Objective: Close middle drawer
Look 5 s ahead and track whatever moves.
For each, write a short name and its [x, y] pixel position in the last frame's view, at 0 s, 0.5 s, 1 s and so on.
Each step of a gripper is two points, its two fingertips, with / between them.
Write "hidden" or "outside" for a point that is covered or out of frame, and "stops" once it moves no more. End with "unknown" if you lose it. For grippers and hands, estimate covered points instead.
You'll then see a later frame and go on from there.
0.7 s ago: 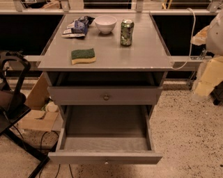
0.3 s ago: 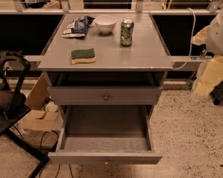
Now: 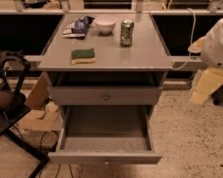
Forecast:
gray wooden drawer with knob: [106, 130] [106, 130] [106, 130] [106, 130] [106, 130] [106, 130] [106, 130] [106, 129] [106, 126] [106, 123] [106, 119]
robot gripper with yellow fingers: [189, 50]/[193, 103] [180, 81]/[178, 126] [168, 115]/[165, 140] [159, 141]/[156, 150] [154, 151]/[151, 159] [151, 154]/[148, 161] [147, 157]/[145, 164] [145, 158]/[142, 165] [143, 156]/[140, 163] [138, 152]/[136, 159] [134, 146]/[131, 152]

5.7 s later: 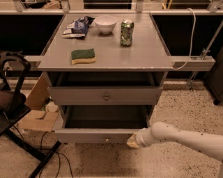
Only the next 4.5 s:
gray wooden drawer with knob: [107, 113] [107, 106] [107, 102] [107, 100] stops
robot gripper with yellow fingers: [130, 138]/[128, 144] [126, 128]/[123, 133] [123, 120]/[121, 124] [123, 120]/[121, 124] [123, 120]/[121, 124] [124, 119]/[120, 126] [124, 118]/[119, 129] [125, 119]/[121, 129] [132, 122]/[130, 127] [139, 123]/[137, 127]

